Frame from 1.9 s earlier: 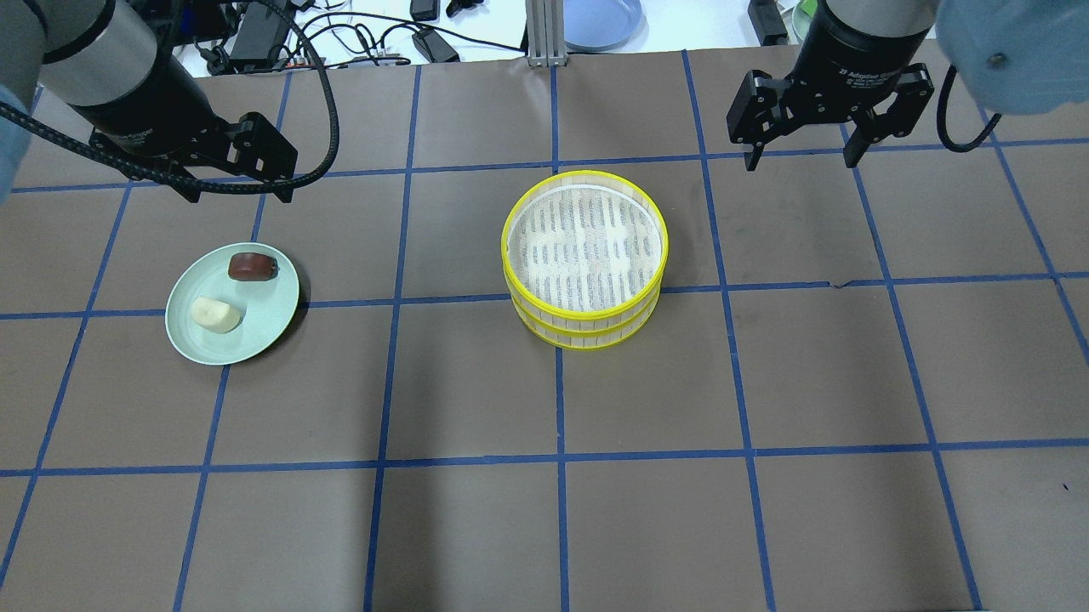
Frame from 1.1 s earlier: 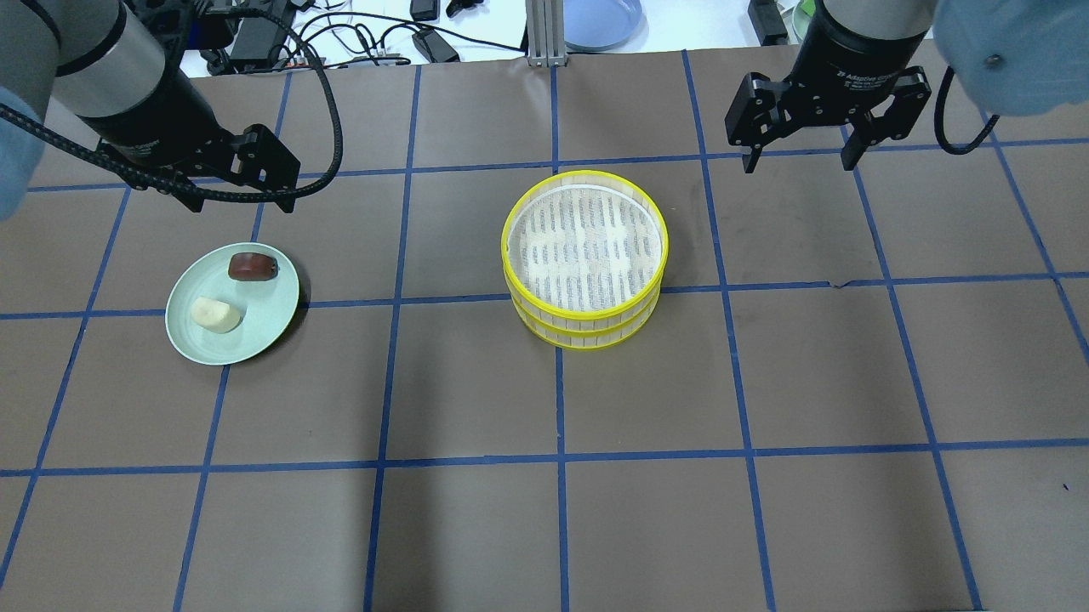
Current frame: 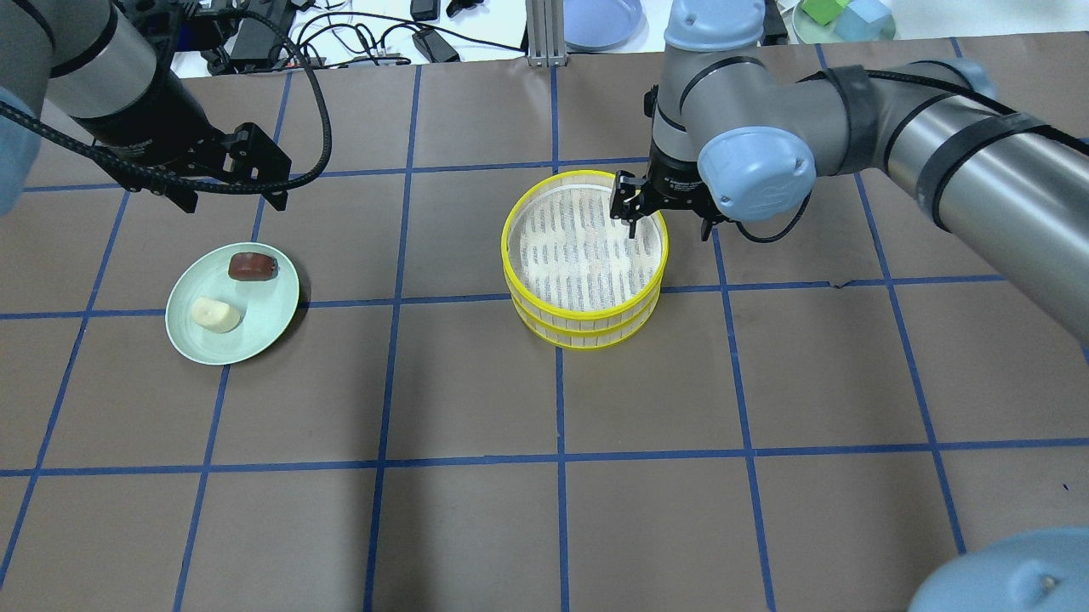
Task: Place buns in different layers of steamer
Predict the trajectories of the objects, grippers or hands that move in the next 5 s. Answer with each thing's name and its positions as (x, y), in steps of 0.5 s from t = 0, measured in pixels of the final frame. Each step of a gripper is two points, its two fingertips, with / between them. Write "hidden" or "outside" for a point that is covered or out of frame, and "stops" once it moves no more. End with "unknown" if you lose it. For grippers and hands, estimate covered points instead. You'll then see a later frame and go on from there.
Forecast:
yellow-rimmed steamer tier: (584, 252) (584, 252) (626, 244) (673, 235) (721, 226) (735, 225) stops
white bun: (214, 315) (214, 315) (214, 315) (214, 315) (214, 315) (214, 315) (214, 315) (214, 315) (212, 307) (231, 278) (332, 238)
robot's left gripper: (200, 207)/(282, 204) (191, 214)/(271, 213) (132, 228)/(204, 237) (137, 245)/(198, 257) (164, 259)/(217, 274) (162, 278)/(210, 296) (180, 289)/(226, 305) (199, 301)/(232, 313) (209, 304)/(220, 307) (219, 273)/(227, 274) (325, 229)/(333, 228)
robot's right gripper: (637, 231)/(704, 234) (635, 243)/(681, 244) (654, 247)/(663, 248) (678, 237)/(684, 237) (803, 214)/(809, 214) (826, 214)/(832, 213) stops

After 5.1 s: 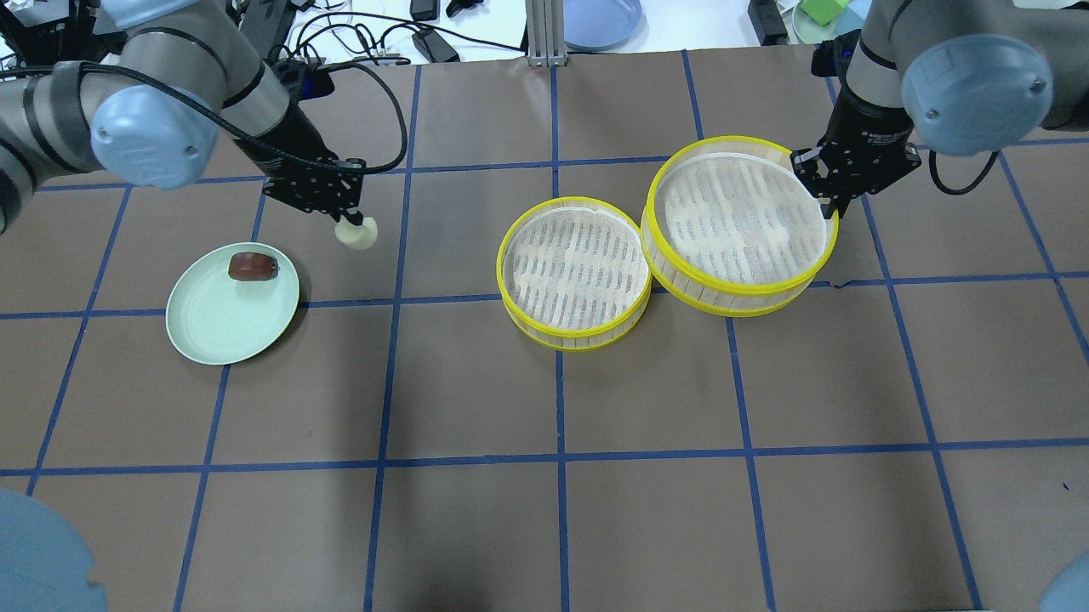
yellow-rimmed steamer tier: (740, 226) (740, 226) (740, 226) (728, 224) (705, 221) (665, 224) (590, 239) (583, 244) (580, 248) stops
white bun: (356, 231) (464, 227) (528, 248) (554, 253) (548, 240) (544, 231) hidden hidden hidden hidden hidden
robot's left gripper: (348, 226)/(356, 225) (455, 221)/(463, 219) (529, 227)/(540, 223) (519, 230)/(566, 211) (429, 212)/(488, 200) (275, 228)/(331, 236) (205, 261)/(253, 276) (214, 264)/(261, 278) (231, 263)/(276, 276) (237, 267)/(271, 277) (245, 269)/(256, 271)
robot's right gripper: (827, 213)/(834, 213) (827, 213)/(834, 213) (828, 213)/(834, 213) (827, 211)/(834, 210) (795, 208)/(801, 208) (698, 222)/(704, 222) (665, 235)/(671, 235) (662, 245)/(668, 245) stops

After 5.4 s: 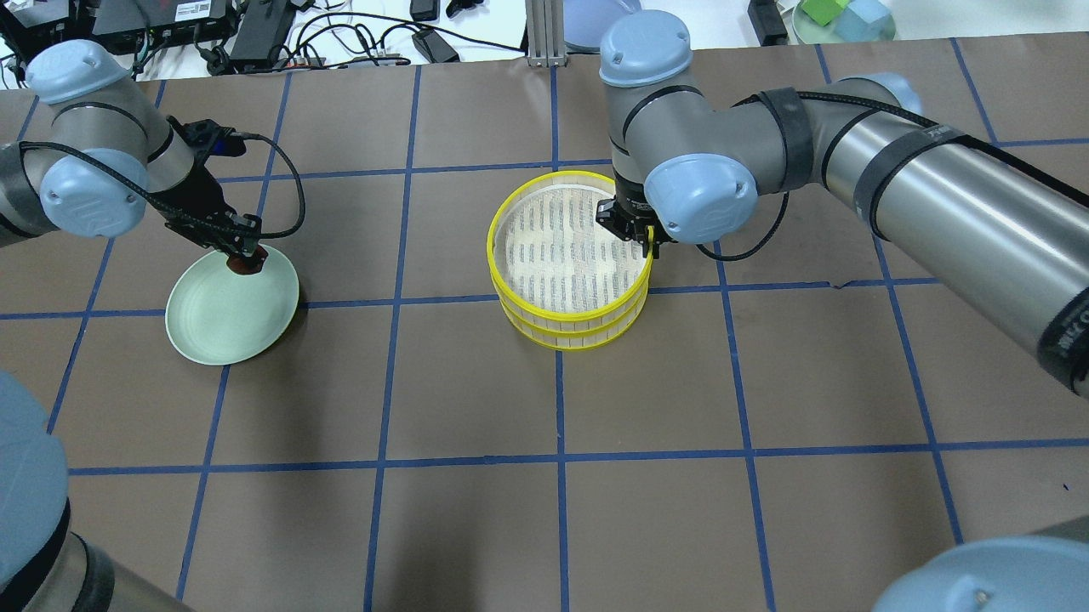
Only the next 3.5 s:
brown bun: (247, 258) (312, 231) (402, 208) (503, 199) (573, 204) (570, 195) stops
robot's left gripper: (247, 262)/(258, 263) (308, 235)/(317, 234) (399, 211)/(408, 208) (502, 198)/(511, 194) (515, 215)/(556, 193) (451, 209)/(512, 185) (301, 175)/(373, 166) (211, 178)/(295, 172)
robot's right gripper: (649, 252)/(655, 252) (634, 246)/(672, 247) (652, 175)/(730, 182) (698, 143)/(784, 154) (710, 143)/(797, 152) (708, 154)/(794, 163) stops

